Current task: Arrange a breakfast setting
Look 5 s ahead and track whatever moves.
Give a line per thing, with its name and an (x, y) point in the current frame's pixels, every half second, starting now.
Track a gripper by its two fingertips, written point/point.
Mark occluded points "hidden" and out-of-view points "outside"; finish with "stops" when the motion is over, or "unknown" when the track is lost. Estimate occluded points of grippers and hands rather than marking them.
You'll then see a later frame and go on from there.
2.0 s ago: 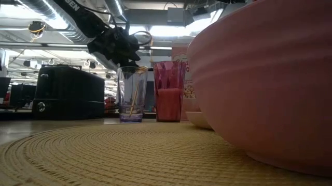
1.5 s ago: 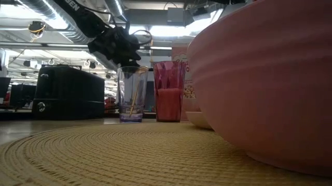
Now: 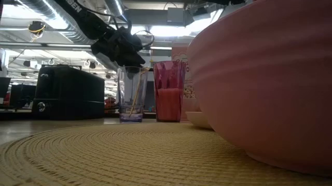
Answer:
gold spoon: (139, 89) (139, 89) (140, 89) (139, 78) (135, 40) (131, 24) (132, 29) (134, 33) (147, 46) (134, 89) (132, 124)
robot's left gripper: (148, 72)/(145, 64) (147, 75)/(145, 68) (148, 66)/(148, 66) (146, 55)/(146, 55) (138, 15)/(138, 15) outside (130, 17)/(130, 17) (128, 24)/(128, 24) (149, 60)/(149, 60) (136, 133)/(136, 133) (148, 149)/(145, 152)
robot's right gripper: outside outside outside (196, 1)/outside (196, 2)/(197, 0) (196, 5)/(198, 3) (196, 6)/(198, 4) (197, 12)/(199, 8) (199, 19)/(199, 15) (199, 16)/(198, 13) (199, 15)/(198, 13)

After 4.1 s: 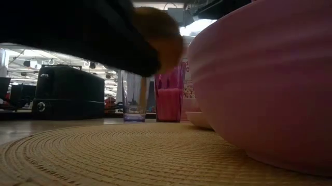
gold spoon: (153, 52) (130, 98) (132, 130) (123, 143) (111, 153) (94, 154) (91, 155) (88, 155) stops
pink bowl: (269, 85) (269, 85) (269, 85) (266, 85) (262, 86) (257, 86) stops
robot's left gripper: (158, 77)/(158, 77) (140, 134)/(140, 134) (144, 160)/(138, 166) (140, 172)/outside (118, 176)/outside (114, 165)/outside (115, 165)/outside (147, 115)/(78, 156) (135, 63)/(74, 78) outside outside
robot's right gripper: (199, 17)/(199, 14) (199, 15)/(198, 13) (199, 15)/(198, 13) (199, 16)/(198, 13) (200, 16)/(198, 14) (200, 16)/(198, 14) (200, 16)/(198, 14) (200, 17)/(198, 15) (204, 12)/(199, 12) outside outside

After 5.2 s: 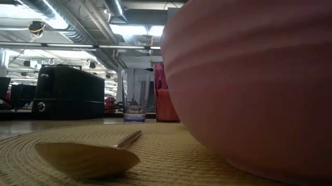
robot's left gripper: outside outside (70, 10)/(61, 2) (84, 17)/(78, 10) (84, 64)/(77, 58) stops
robot's right gripper: outside (276, 7)/(263, 15) (271, 26)/(258, 32) (269, 40)/(255, 45) (274, 51)/(255, 55) (271, 59)/(253, 64) (262, 59)/(252, 69) (255, 85)/(254, 86) stops

